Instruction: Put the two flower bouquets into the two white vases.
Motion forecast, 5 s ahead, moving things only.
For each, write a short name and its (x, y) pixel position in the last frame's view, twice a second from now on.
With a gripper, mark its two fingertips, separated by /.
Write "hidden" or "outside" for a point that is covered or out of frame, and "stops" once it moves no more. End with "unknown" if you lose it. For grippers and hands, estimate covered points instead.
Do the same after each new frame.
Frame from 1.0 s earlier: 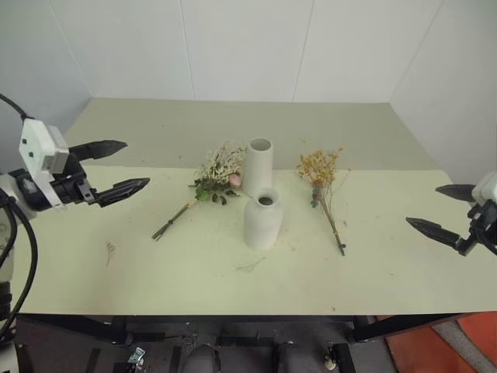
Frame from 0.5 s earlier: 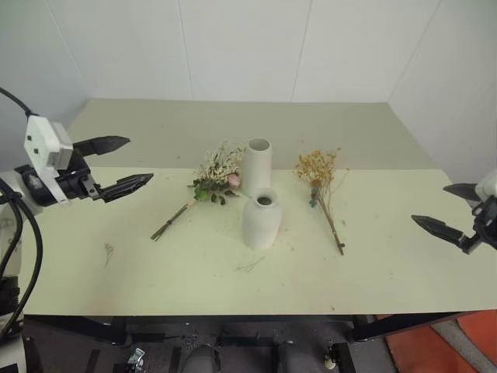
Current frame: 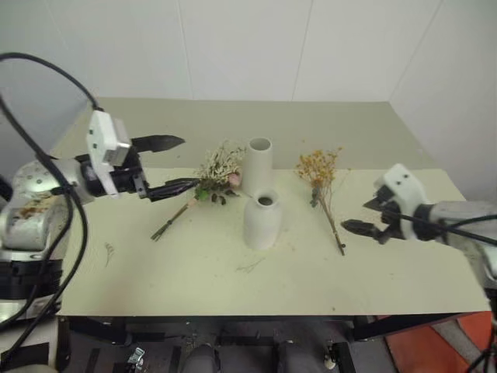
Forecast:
yellow dried flower bouquet: (322, 189) (322, 188) (331, 156) (350, 78) (324, 37) (278, 43) (276, 57) (272, 71) (264, 89) (256, 107) (256, 110)
left gripper: (186, 141)/(200, 181) (208, 163)/(220, 201) (205, 168)/(217, 206) (203, 168)/(215, 206) (159, 144)/(181, 177) (136, 150)/(163, 180) (133, 148)/(161, 179) (130, 148)/(160, 179) (127, 152)/(158, 178) (123, 156)/(156, 178) (152, 176)/(181, 192)
right gripper: (363, 206)/(340, 224) (340, 201)/(320, 213) (337, 178)/(324, 186) (346, 120)/(341, 124) (306, 64)/(300, 62) (266, 75)/(260, 75) (261, 92)/(255, 92) (268, 103)/(260, 106) (291, 111)/(276, 119) (315, 120)/(292, 133) (335, 143)/(313, 163)

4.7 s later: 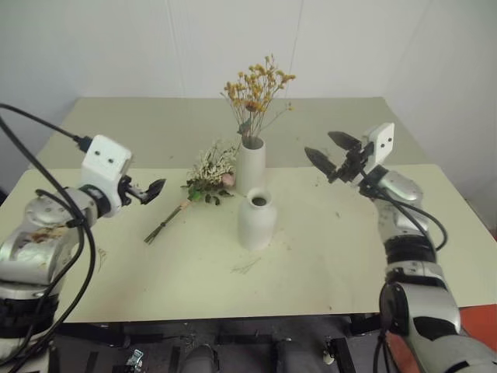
yellow dried flower bouquet: (255, 110) (257, 110) (261, 110) (266, 110) (270, 111) (268, 111) stops
pink rose bouquet: (203, 185) (205, 184) (188, 150) (157, 93) (129, 15) (181, 32) (232, 48) (267, 64) (278, 80) (283, 100) (259, 110)
left gripper: (130, 162)/(166, 179) (166, 185)/(190, 201) (170, 170)/(185, 182) (154, 129)/(162, 136) (143, 47)/(146, 52) (192, 73)/(195, 78) (241, 98)/(244, 103) (273, 120)/(276, 125) (280, 139)/(283, 143) (281, 156)/(286, 165) (269, 158)/(282, 187)
right gripper: (327, 133)/(304, 148) (341, 150)/(319, 173) (352, 158)/(331, 186) (361, 161)/(339, 191) (368, 173)/(347, 205) (376, 180)/(353, 212) (383, 188)/(358, 218) (387, 191)/(360, 222) (386, 190)/(358, 221) (383, 189)/(357, 221) (378, 198)/(356, 230)

